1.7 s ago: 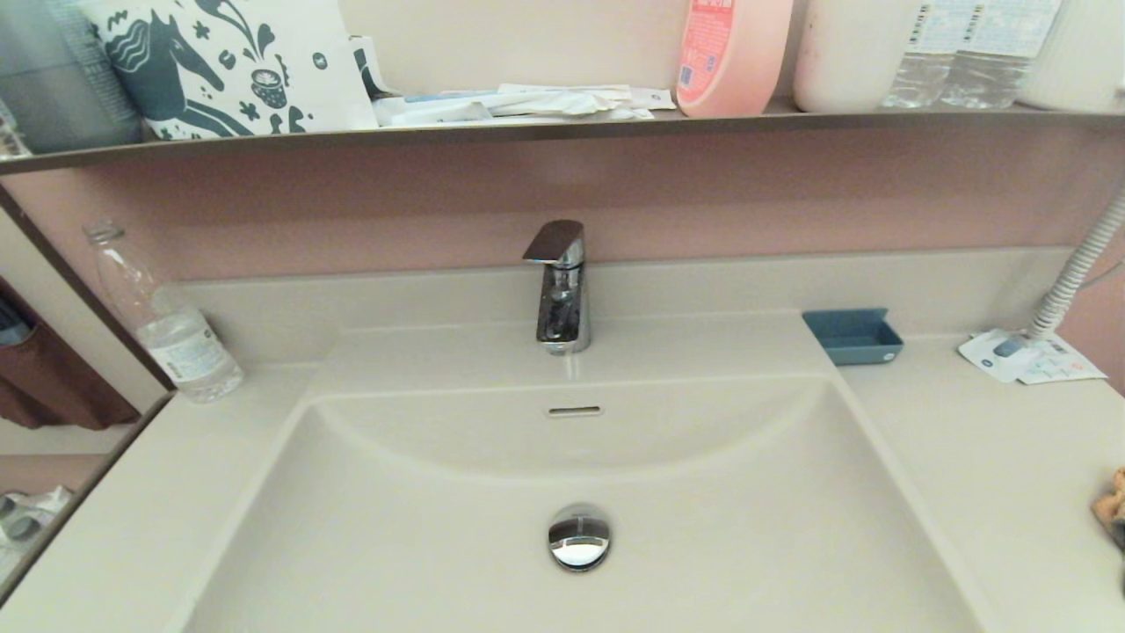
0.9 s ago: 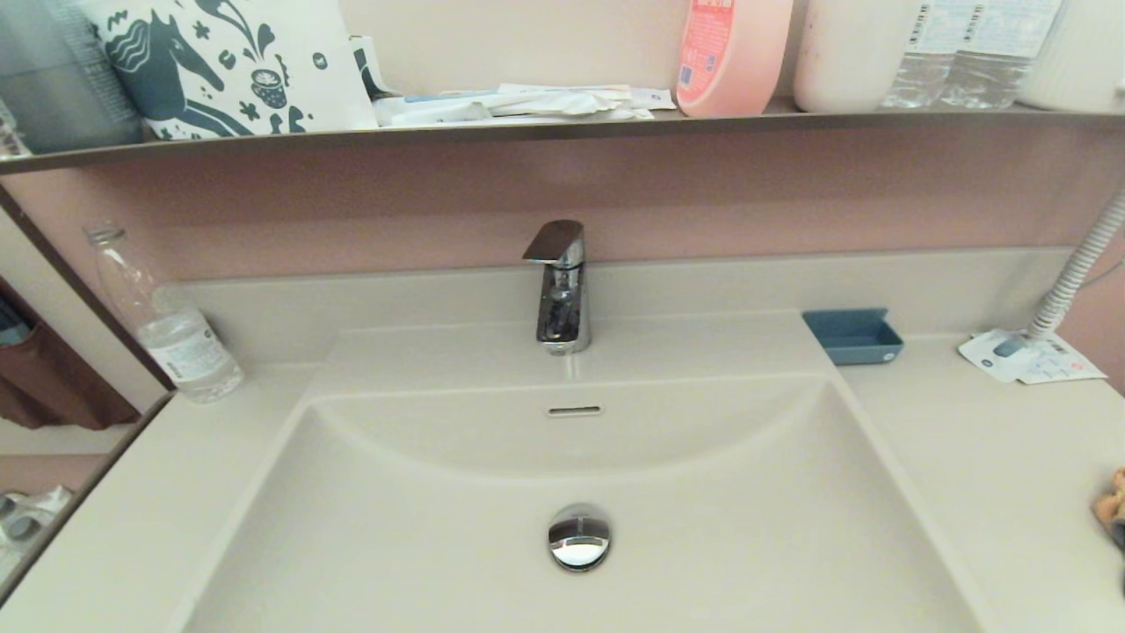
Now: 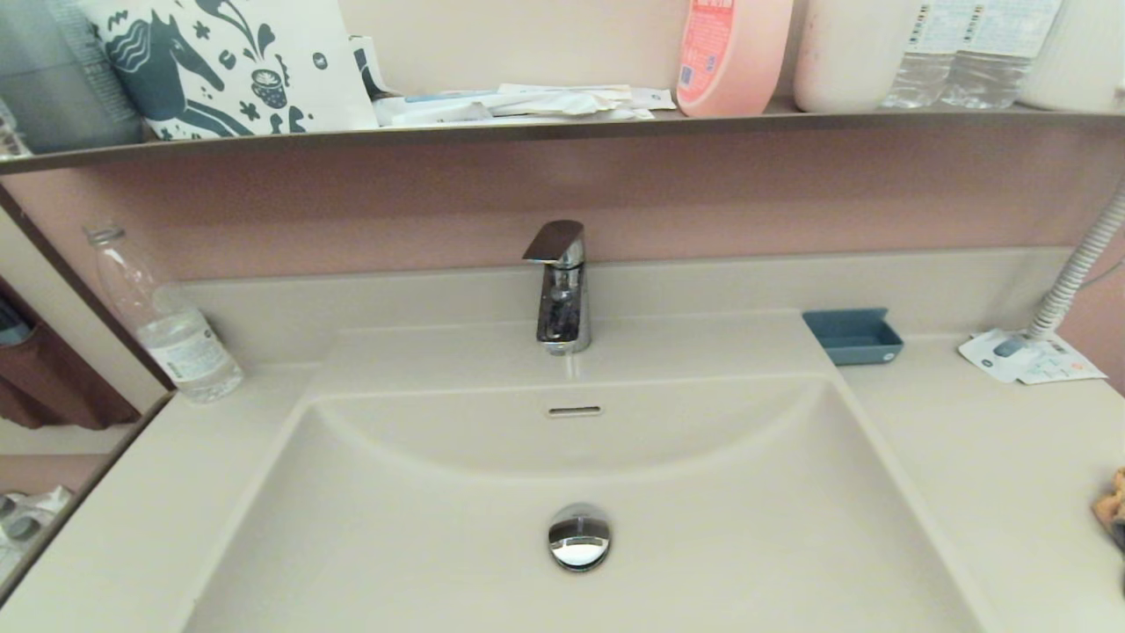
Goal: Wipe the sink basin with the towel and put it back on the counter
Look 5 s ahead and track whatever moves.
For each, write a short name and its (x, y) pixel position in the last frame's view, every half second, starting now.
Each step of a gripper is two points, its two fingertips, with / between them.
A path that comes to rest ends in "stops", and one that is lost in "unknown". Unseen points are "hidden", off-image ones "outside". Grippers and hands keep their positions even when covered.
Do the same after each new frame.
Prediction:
robot's left gripper: outside (197, 357)/(199, 357) (464, 271)/(465, 272) (557, 289)/(559, 290) (570, 252)/(571, 253) (566, 221)/(568, 221) (557, 261)/(559, 261) (513, 190)/(515, 190) (537, 166)/(539, 166) (566, 202)/(568, 202) (574, 250)/(576, 250)

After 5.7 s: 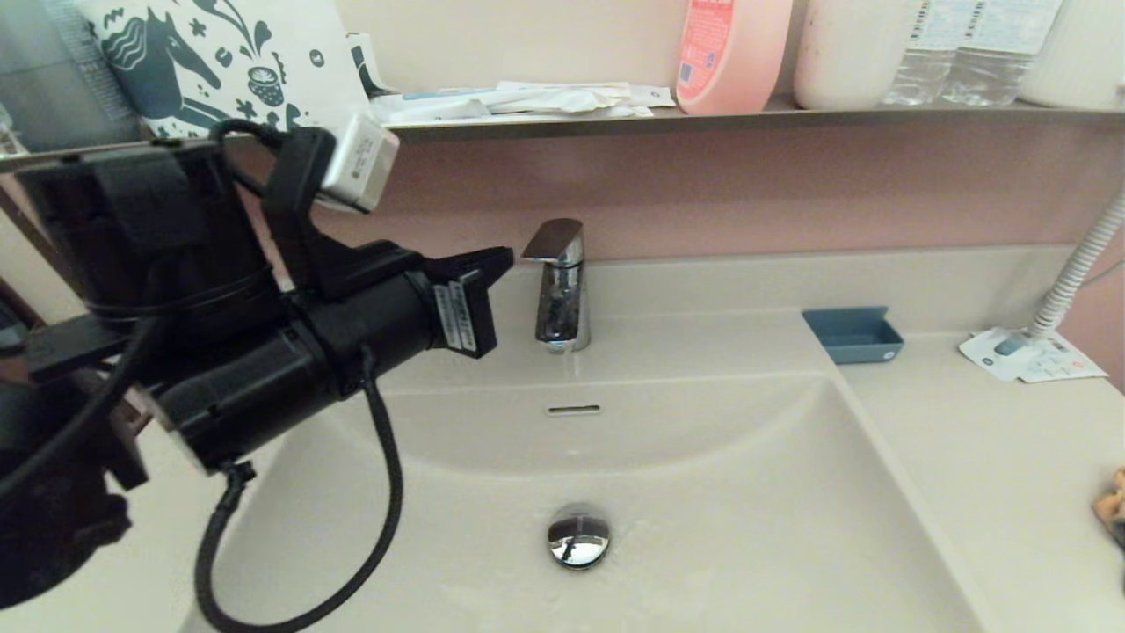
robot's left gripper: (510, 257)/(511, 257) (307, 271)/(309, 271) (4, 367)/(7, 367) outside outside outside outside stops

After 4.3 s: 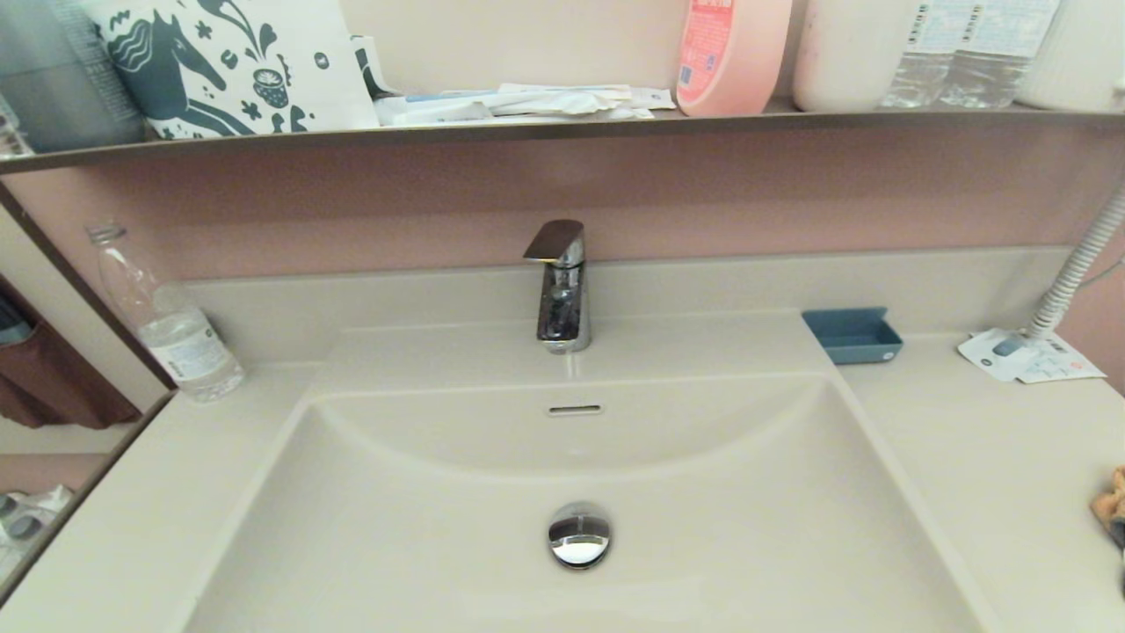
orange towel: (1114, 508) (1114, 508) (1114, 508) (1114, 508) (1114, 508) (1114, 508) (1114, 508) (1112, 507) (1105, 490) (1096, 466) (1056, 456)
robot's right gripper: outside outside outside outside outside outside outside outside outside outside (1117, 379)/(1122, 381)

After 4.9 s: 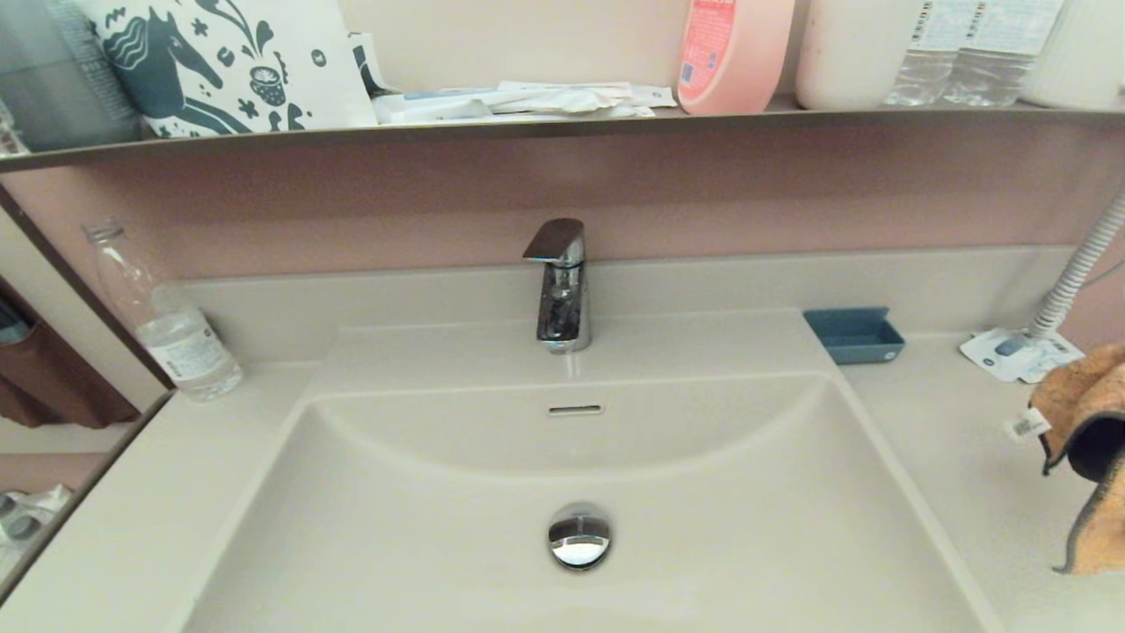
orange towel: (1090, 448) (962, 476) (851, 521) (790, 572) (770, 589) hidden hidden hidden (506, 607) (514, 576) (522, 546)
robot's right gripper: outside (991, 391)/(996, 392) (803, 476)/(809, 476) (763, 550)/(769, 549) (714, 631)/(720, 631) outside outside (480, 616)/(486, 614) (456, 552)/(461, 550) (480, 510)/(484, 509) (520, 494)/(525, 493)

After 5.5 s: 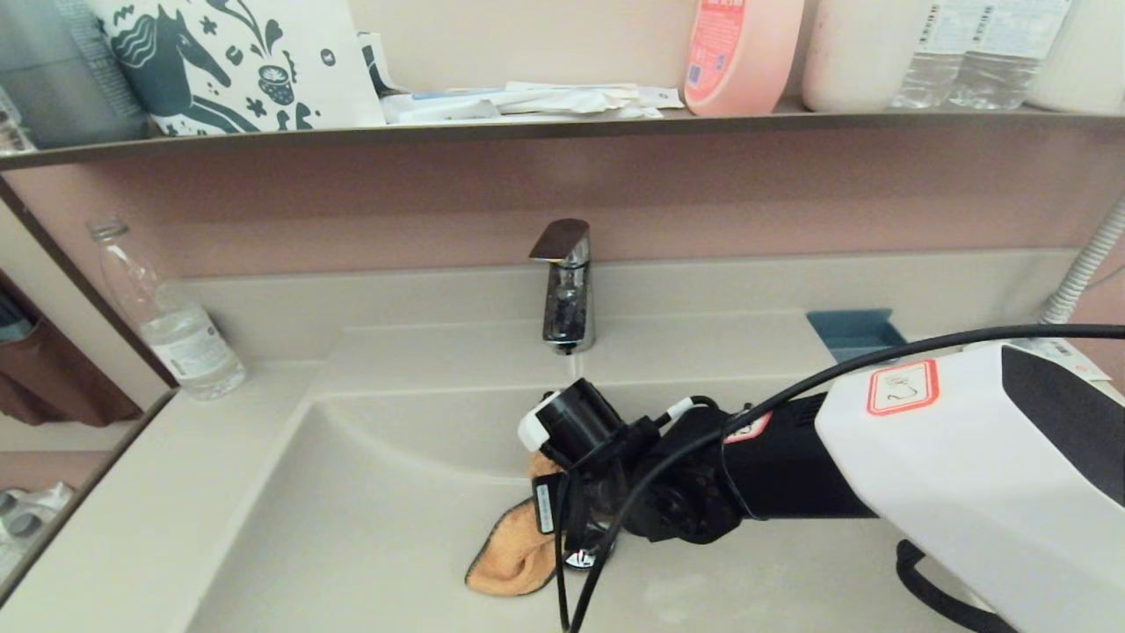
orange towel: (541, 526) (620, 536) (684, 593) (630, 596) (558, 590) (487, 584) (473, 557) (472, 532) (497, 520) (528, 513) (548, 520)
robot's right gripper: (574, 510)/(579, 509) (661, 544)/(665, 543) (723, 600)/(728, 598) outside (532, 560)/(537, 558) (477, 506)/(481, 503) (448, 473)/(453, 471) (461, 445)/(466, 442) (495, 433)/(500, 430) (529, 431)/(533, 428) (559, 463)/(563, 460)

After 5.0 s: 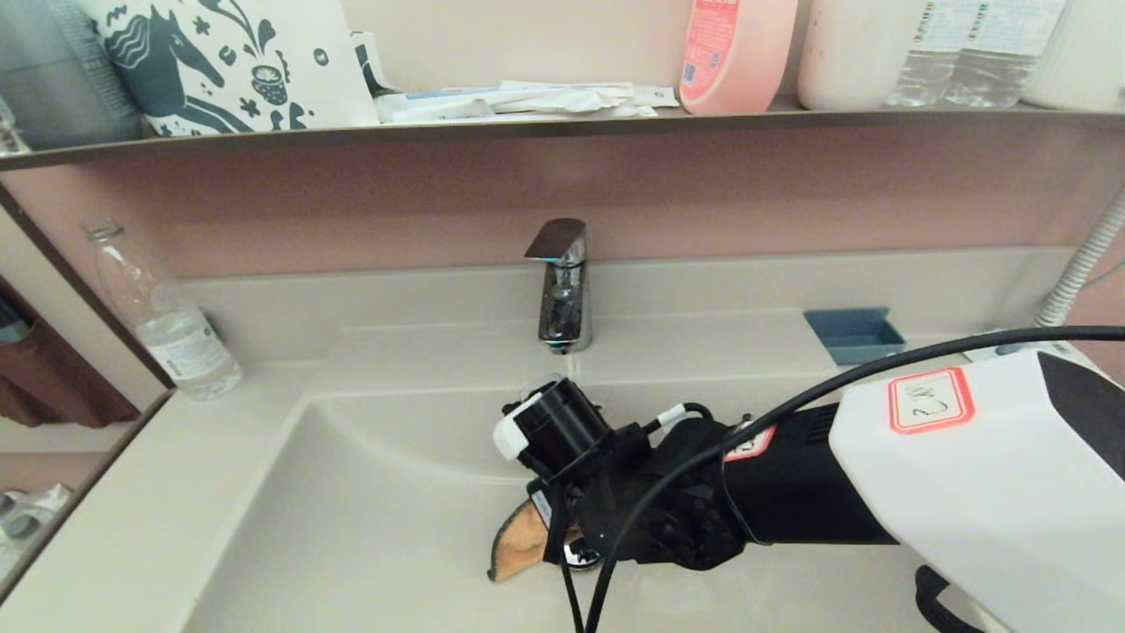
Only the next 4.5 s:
orange towel: (548, 520) (598, 496) (664, 475) (641, 491) (649, 477) (698, 446) (760, 404) (763, 354) (690, 366) (649, 374)
robot's right gripper: (559, 463)/(563, 460) (619, 465)/(623, 462) (663, 441)/(668, 439) (613, 446)/(617, 444) (641, 426)/(645, 425) (702, 395)/(706, 394) (757, 361)/(762, 360) (747, 312)/(753, 311) (672, 305)/(677, 305) (641, 331)/(645, 331)

